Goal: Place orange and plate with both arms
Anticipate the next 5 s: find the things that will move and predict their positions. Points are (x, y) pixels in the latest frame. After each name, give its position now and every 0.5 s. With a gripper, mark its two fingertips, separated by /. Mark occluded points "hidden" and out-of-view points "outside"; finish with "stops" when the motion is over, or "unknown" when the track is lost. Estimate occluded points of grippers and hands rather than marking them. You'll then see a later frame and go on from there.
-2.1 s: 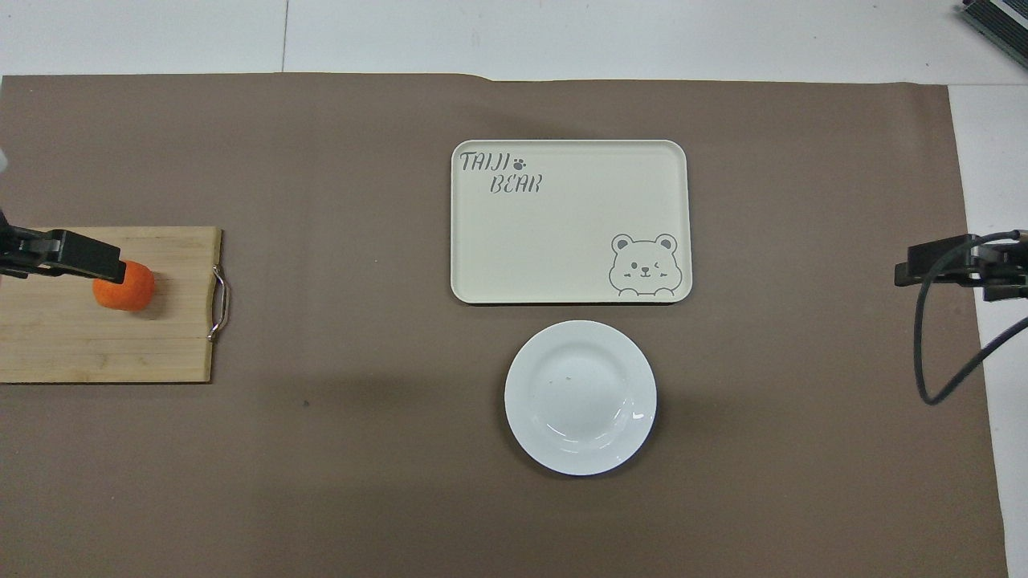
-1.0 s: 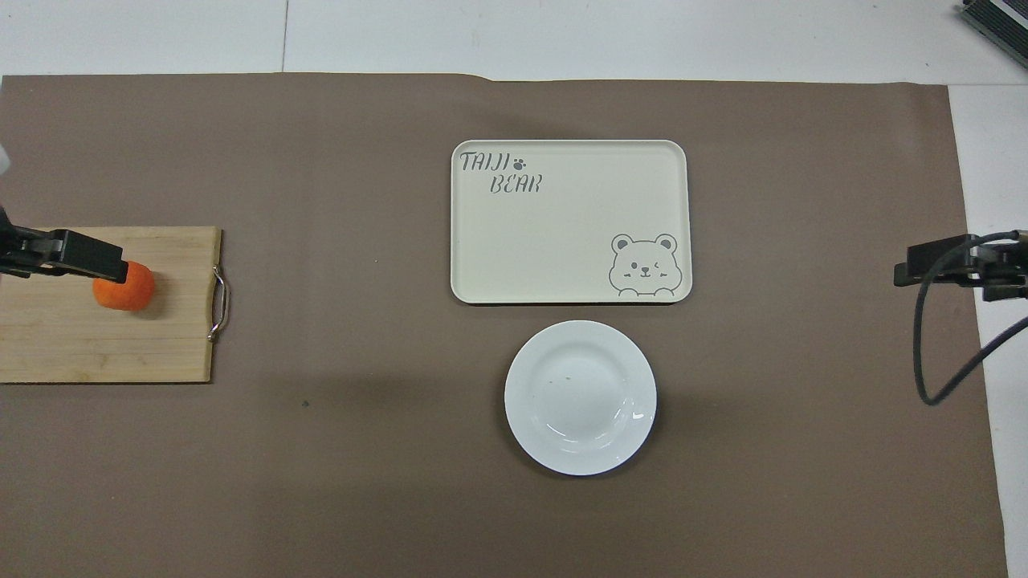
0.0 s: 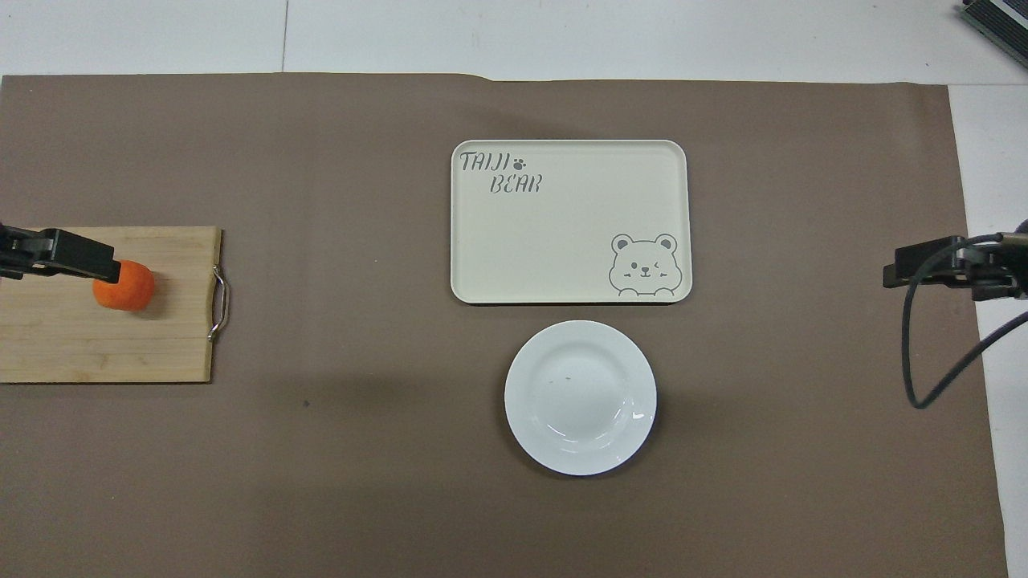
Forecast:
orange: (124, 286) (124, 286) (124, 286) (124, 286) (124, 286) (124, 286) (122, 283) (113, 267) (133, 242) (262, 248) hidden
robot's left gripper: (108, 272)/(13, 269) (71, 261)/outside (25, 250)/outside (74, 241)/(1, 229) (120, 264)/(57, 254) (139, 279)/(78, 271) (148, 289)/(101, 285) (137, 269)/(88, 267) (149, 242)/(95, 243) (289, 245)/(234, 251) (460, 293)/(406, 303)
robot's right gripper: (975, 289)/(891, 277) (975, 289)/(891, 277) (975, 289)/(891, 277) (975, 289)/(891, 277) (975, 289)/(891, 277) (975, 289)/(891, 277) (975, 289)/(891, 277) (975, 289)/(891, 277) (975, 289)/(891, 277) (971, 291)/(888, 279) (940, 300)/(863, 295)

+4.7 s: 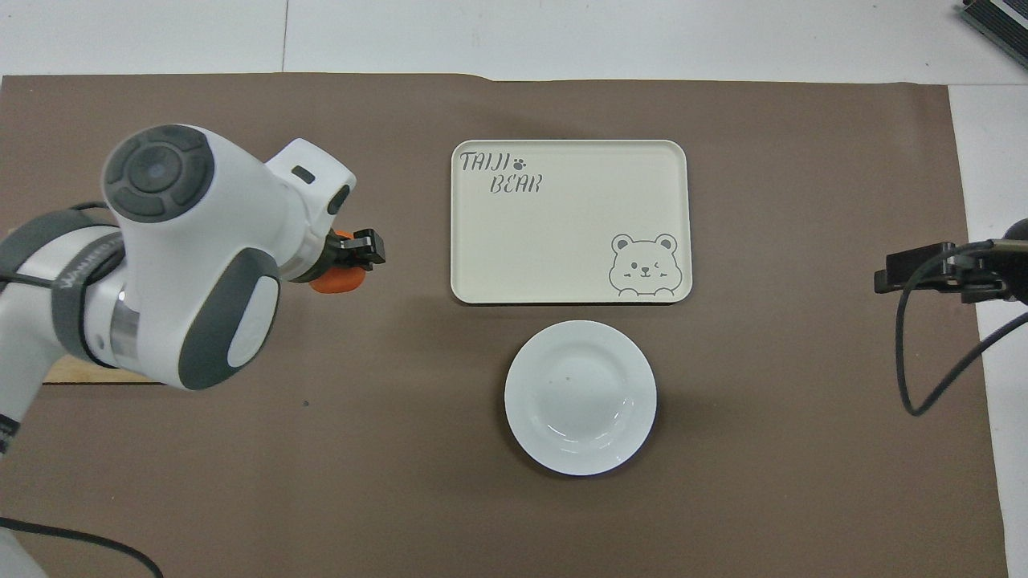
orange: (336, 263) hidden hidden hidden (585, 398) (585, 398) (585, 398) (585, 398) (585, 398) (578, 403) (555, 417)
robot's left gripper: (360, 258)/(305, 267) (518, 322)/(465, 333) (586, 356)/(537, 366) (614, 395)/(565, 404) (579, 337)/(515, 353) (430, 251)/(367, 263) (296, 220)/(230, 224) (192, 248)/(114, 243) (110, 272)/(18, 267) stops
robot's right gripper: (966, 292)/(883, 281) (909, 310)/(838, 303) (874, 321)/(820, 305) (843, 332)/(808, 324) (790, 348)/(768, 344) (725, 373)/(706, 378) (689, 386)/(672, 394) (651, 388)/(630, 395) (652, 393)/(631, 399) (637, 397)/(630, 398) (631, 397)/(630, 398)

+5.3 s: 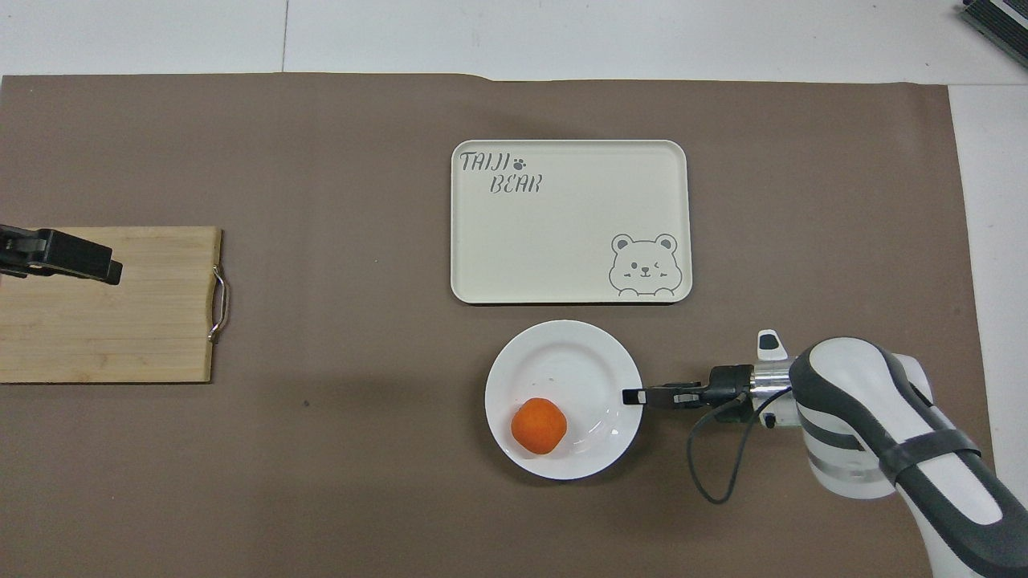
orange: (538, 425) (528, 386) (526, 311) (539, 255) (545, 220) (537, 212) stops
white round plate: (564, 398) (555, 362) (551, 295) (561, 242) (570, 209) (565, 200) stops
robot's right gripper: (625, 394)/(624, 394) (619, 365)/(619, 365) (617, 304)/(616, 304) (635, 234)/(634, 233) (626, 217)/(625, 216) (622, 214)/(621, 213) (634, 213)/(618, 195) (673, 202)/(646, 179) (779, 210)/(728, 197) (918, 233)/(848, 229) (1009, 258)/(923, 257)

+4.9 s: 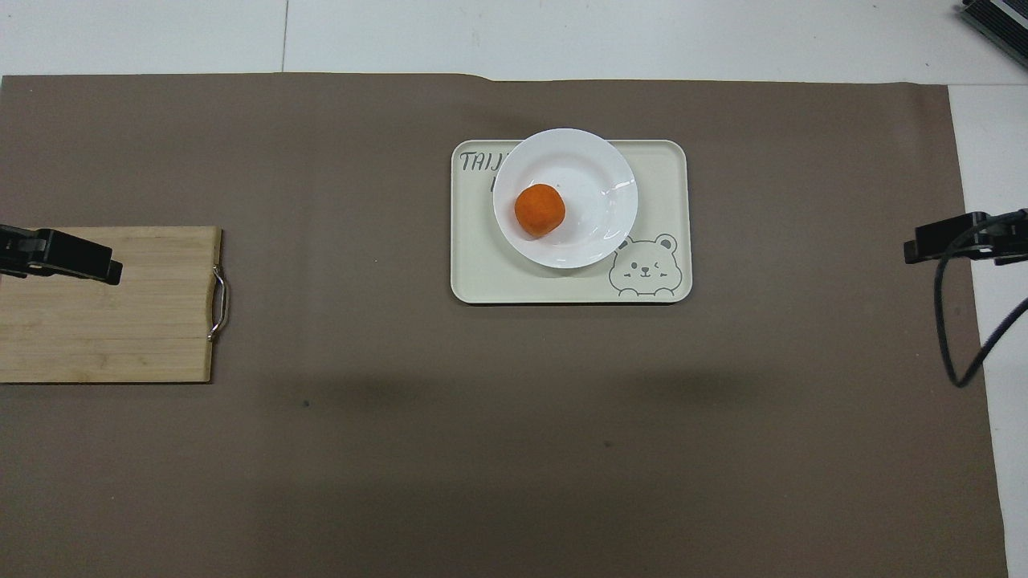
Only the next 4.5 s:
robot's right gripper: (998, 255)/(914, 253) (1020, 276)/(930, 275) (1009, 295)/(921, 292) (1007, 302)/(920, 297) (1004, 303)/(917, 298) (1004, 299)/(916, 294) (1005, 296)/(917, 292) (1017, 285)/(925, 282) (1020, 294)/(929, 290) (1022, 295)/(931, 291)

